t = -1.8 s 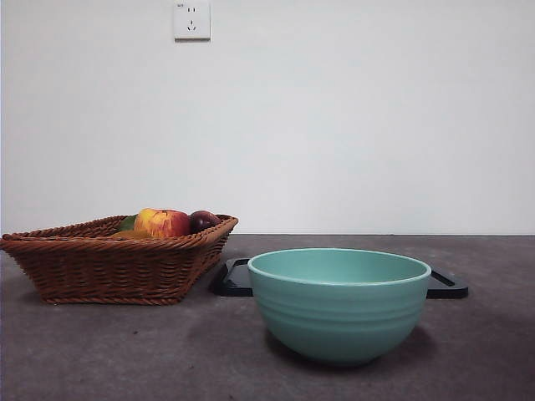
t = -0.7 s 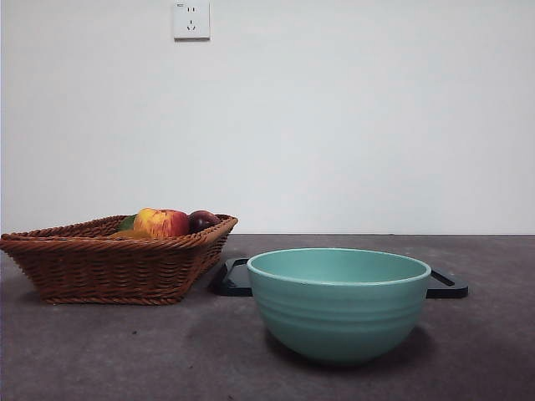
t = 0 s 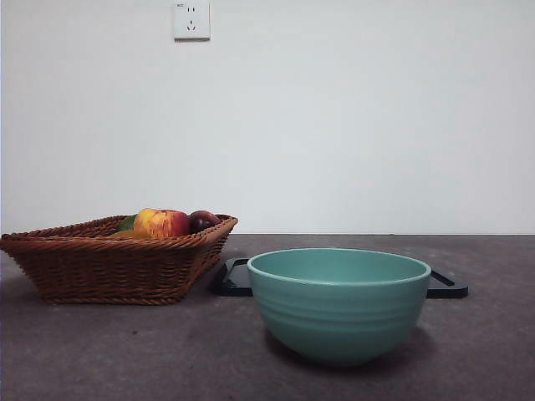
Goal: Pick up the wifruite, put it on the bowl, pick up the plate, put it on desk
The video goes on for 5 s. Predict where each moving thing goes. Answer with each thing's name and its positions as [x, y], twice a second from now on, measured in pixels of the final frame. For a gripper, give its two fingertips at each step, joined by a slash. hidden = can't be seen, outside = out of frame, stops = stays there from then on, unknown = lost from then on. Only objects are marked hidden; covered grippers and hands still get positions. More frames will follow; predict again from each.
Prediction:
brown kiwifruit: [129, 252] [129, 252] [129, 252] [129, 252] [129, 252] [129, 252] [127, 253] [199, 151] [305, 209] [326, 275] [345, 299]
left gripper: outside outside outside outside [51, 94]/[115, 64] [73, 179]/[136, 162] [101, 259]/[151, 254] [177, 152]/[233, 146] [277, 205]/[347, 205] [304, 276]/[365, 280] [320, 281]/[389, 286]

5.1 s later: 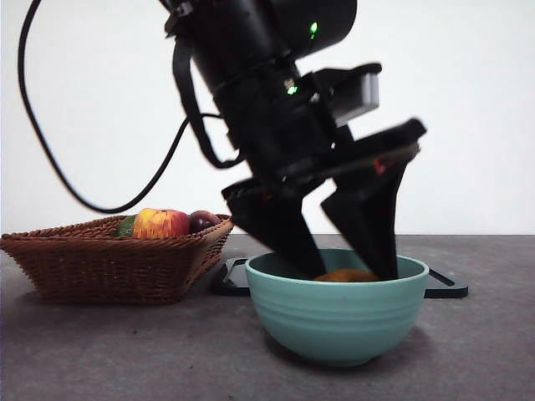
brown kiwifruit: [348, 302] [348, 302] [348, 302] [348, 302] [348, 302] [348, 302] [348, 302] [347, 301] [341, 295] [334, 204] [333, 235]
teal bowl: [337, 305] [337, 305] [337, 305] [337, 305] [337, 305] [337, 305] [337, 305] [337, 305] [329, 298] [324, 205] [324, 235]
left gripper: [322, 281]/[392, 286] [268, 68]/[324, 34] [135, 56]/[182, 6] [94, 78]/[130, 3] [85, 84]/[118, 3] stops
right gripper: outside outside outside outside [529, 12]/[533, 50] [466, 124]/[512, 167] [411, 212]/[456, 236] [382, 262]/[408, 267] [376, 267]/[386, 269] [363, 184]/[370, 187] [359, 216]/[364, 218]

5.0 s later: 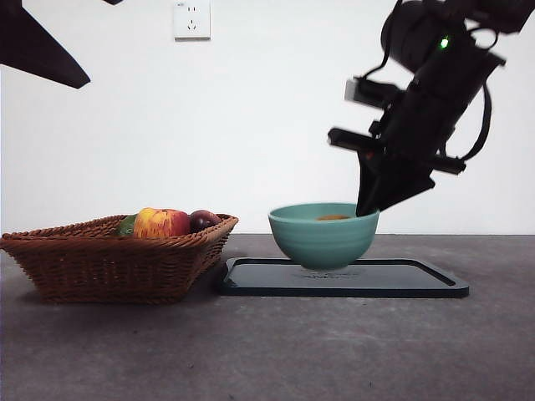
brown kiwifruit: [333, 234] [332, 252] hidden hidden hidden hidden hidden hidden hidden hidden hidden
teal bowl: [324, 235] [324, 253] stops
left gripper: [84, 84]/[117, 3] [84, 84]/[117, 3] [84, 84]/[117, 3] [84, 84]/[117, 3] [84, 84]/[117, 3] [84, 85]/[117, 3] [85, 85]/[118, 2] [85, 84]/[118, 2] [86, 84]/[119, 2] [136, 51]/[175, 1] [243, 65]/[284, 28]
right gripper: [359, 215]/[364, 217] [358, 236]/[365, 238] [350, 231]/[372, 238] [373, 149]/[401, 158] [436, 22]/[461, 29] outside outside outside outside outside outside

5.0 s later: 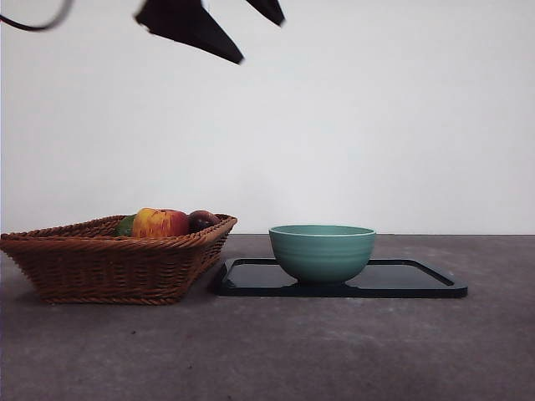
brown kiwifruit: hidden hidden hidden hidden hidden hidden [317, 107] hidden [108, 73] [112, 195] [121, 249]
left gripper: [241, 61]/[282, 23] [290, 155]/[325, 141] [302, 218]/[334, 214] [310, 236]/[340, 233] [316, 249]/[344, 246] [308, 182]/[340, 178] [299, 99]/[335, 94] outside [83, 59]/[134, 62] [92, 182]/[137, 182] [101, 242]/[147, 240]

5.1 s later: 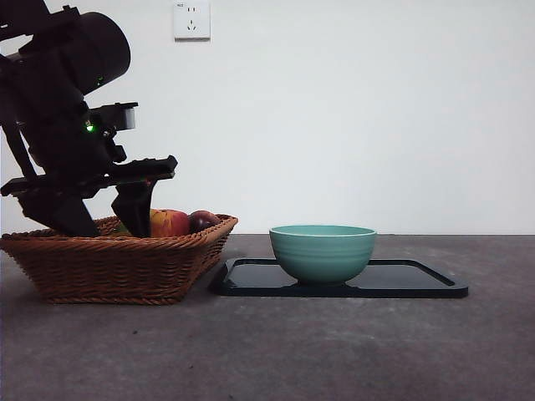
teal bowl: [323, 254] [323, 254] [323, 254] [323, 254] [323, 254] [323, 254] [323, 254] [323, 254] [325, 254] [330, 178] [359, 138]
left gripper: [102, 248]/[148, 246] [117, 128]/[165, 103] [90, 58]/[119, 0] [75, 68]/[104, 0] stops
right gripper: outside outside outside outside outside [373, 119]/[419, 138] [349, 193]/[387, 205] [353, 231]/[376, 237] [360, 236]/[367, 238] [368, 160]/[374, 163] [403, 108]/[413, 112]

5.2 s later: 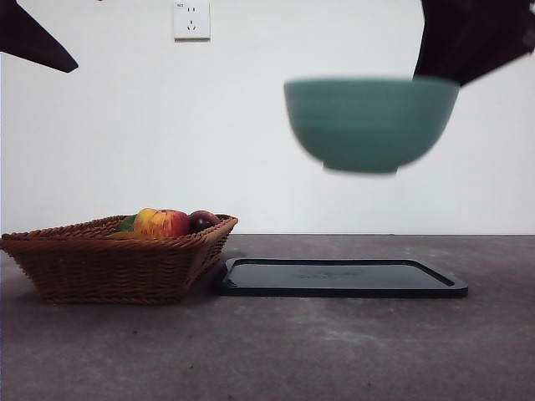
teal bowl: [370, 124] [330, 266] [331, 301] [335, 305] stops
left gripper: [74, 69]/[101, 0] [74, 69]/[101, 0] [74, 69]/[101, 0] [74, 69]/[101, 0] [74, 69]/[101, 0] [72, 70]/[100, 1] [83, 45]/[91, 29] outside outside outside outside
right gripper: [415, 89]/[427, 93] [374, 232]/[384, 232] [372, 262]/[387, 262] [384, 171]/[411, 182] [401, 23]/[444, 50] [481, 0]/[511, 19] [500, 0]/[510, 13] [497, 1]/[504, 8] stops

